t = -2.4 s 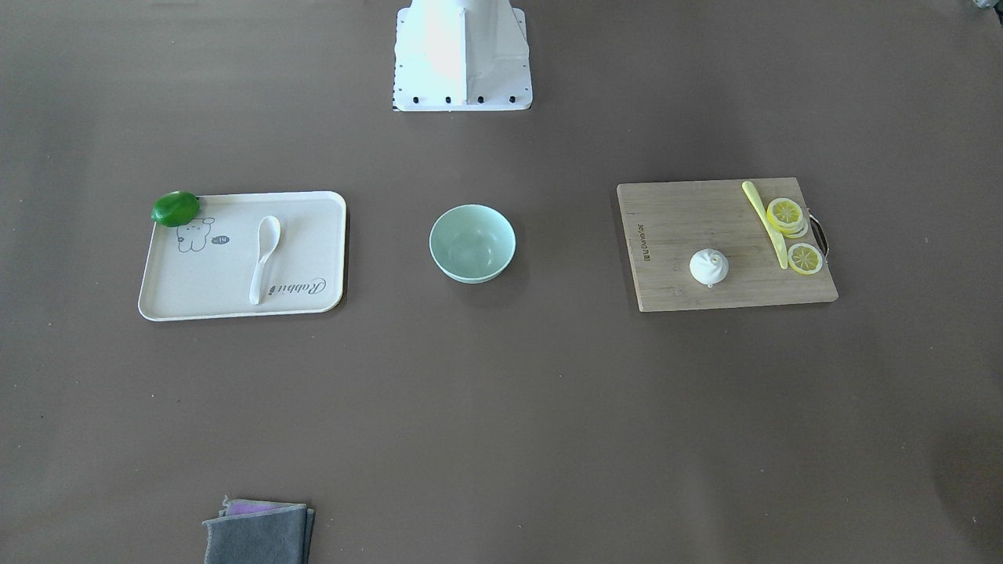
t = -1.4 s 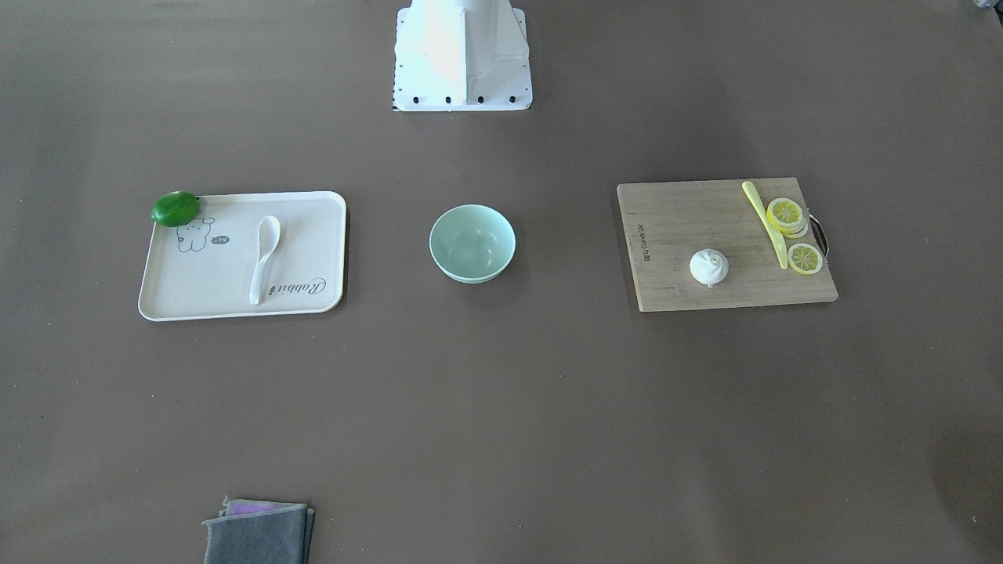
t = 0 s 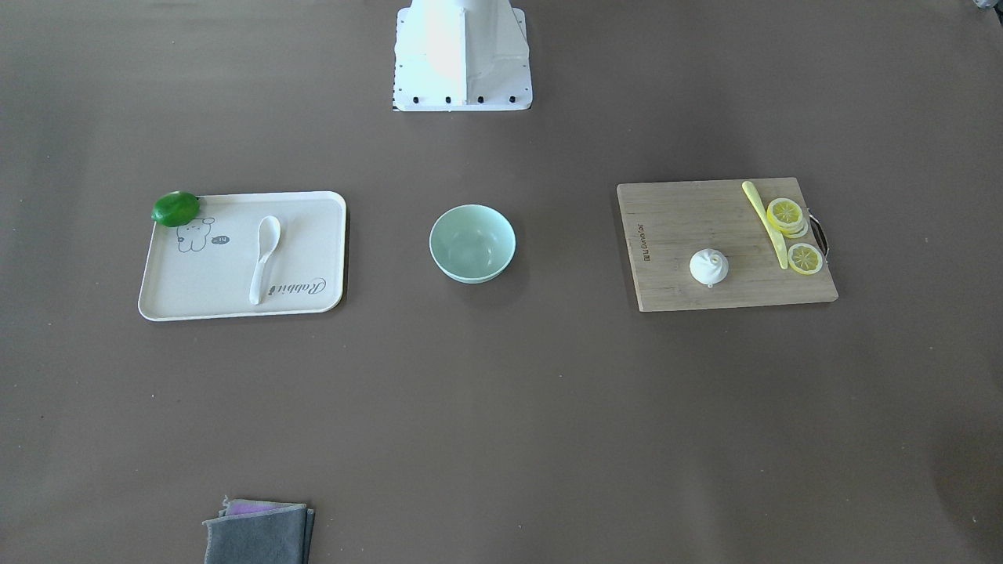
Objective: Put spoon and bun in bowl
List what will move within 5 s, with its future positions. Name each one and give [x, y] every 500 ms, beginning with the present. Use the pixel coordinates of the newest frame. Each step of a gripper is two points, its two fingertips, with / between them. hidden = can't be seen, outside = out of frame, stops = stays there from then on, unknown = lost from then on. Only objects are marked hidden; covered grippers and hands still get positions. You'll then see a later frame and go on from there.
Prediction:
robot's left gripper: outside outside outside/[978, 190] [941, 248]/[879, 227] [860, 259]/[806, 245] [824, 259]/[771, 243] [805, 263]/[753, 246] [801, 265]/[749, 247] [800, 265]/[748, 247] [792, 265]/[740, 246] [764, 263]/[714, 244]
robot's right gripper: outside outside outside [64, 225]/outside [164, 253]/[101, 272] [246, 260]/[189, 266] [280, 263]/[226, 267] [278, 266]/[238, 268] [264, 269]/[253, 269] [257, 270]/[253, 271] [281, 264]/[277, 264]

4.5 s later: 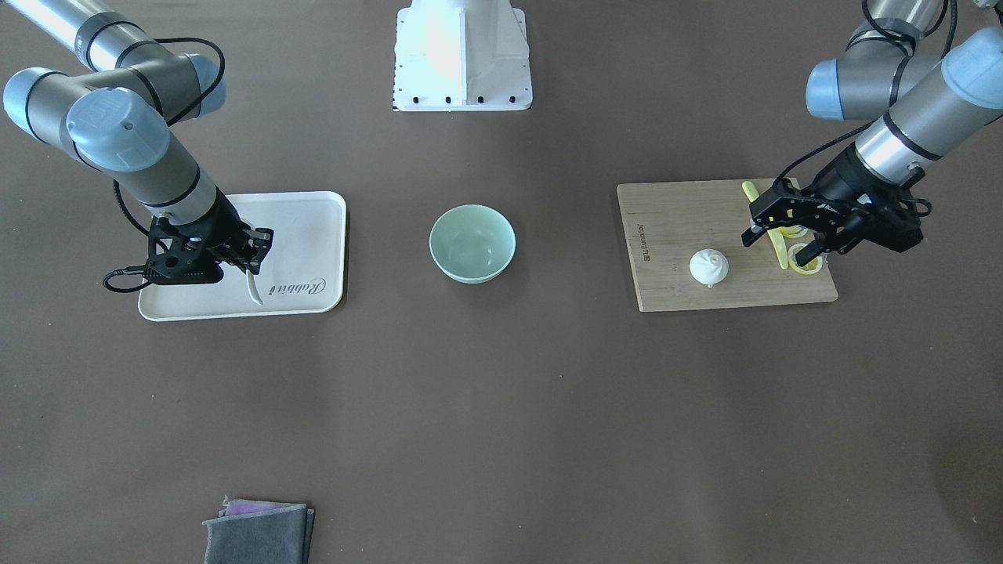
white spoon: [252, 263] [282, 258] [312, 253] [338, 247] [362, 238] [402, 238] [447, 240] [481, 244] [479, 253] [478, 260] [476, 262]
white bun: [708, 266] [708, 266] [708, 266] [707, 269] [703, 275] [694, 278] [684, 280] [676, 283] [672, 287] [652, 286] [587, 269]
robot's left gripper: [792, 265]/[740, 246] [764, 263]/[714, 244] [742, 265]/[693, 248] [728, 270]/[687, 257] [707, 274]/[698, 271] [692, 279]/[683, 276] [678, 281]/[672, 279] [678, 284]/[672, 282] [674, 291]/[668, 289] [667, 291]/[661, 289] [585, 266]/[579, 264]
robot's right gripper: [257, 270]/[253, 271] [281, 264]/[277, 264] [316, 259]/[312, 260] [340, 253]/[335, 253] [359, 244]/[355, 244] [421, 229]/[417, 230] [468, 243]/[464, 244] [488, 249]/[484, 250] [482, 268]/[478, 268] [493, 268]/[470, 271] [459, 256]/[399, 266]

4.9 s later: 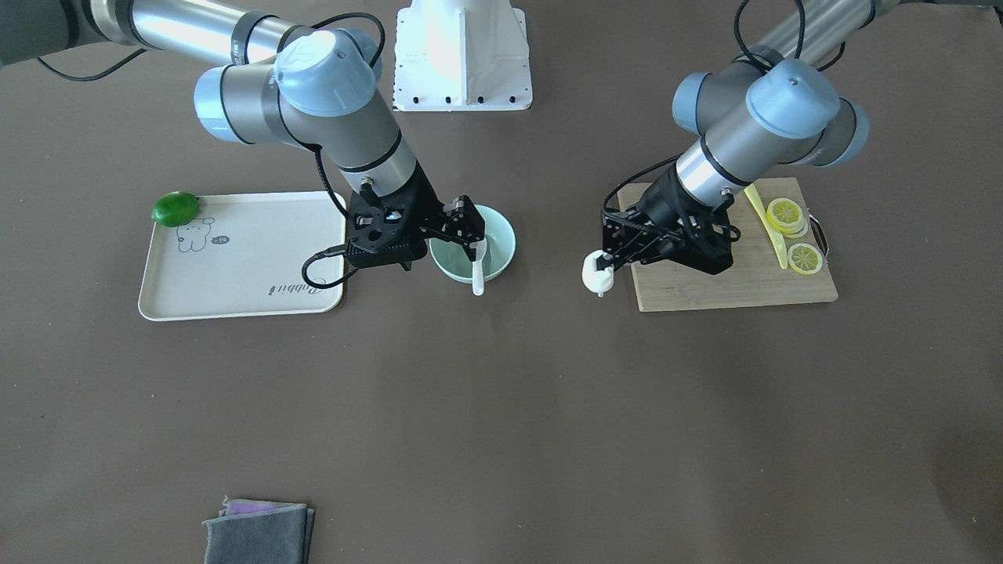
white bun: [599, 273] [524, 248] [475, 233] [481, 238] [488, 243] stops
robot's left gripper: [602, 273]/[596, 271] [514, 239]/[508, 237] [479, 234]/[473, 232] [494, 237]/[456, 224] [511, 223]/[458, 206] [629, 231]/[567, 214] [792, 248]/[723, 240] [928, 245]/[854, 250] outside outside outside
robot's right gripper: [473, 258]/[413, 267] [367, 243]/[302, 254] [297, 244]/[232, 255] [266, 236]/[200, 253] [163, 252]/[92, 265] [34, 249]/outside outside outside outside outside outside

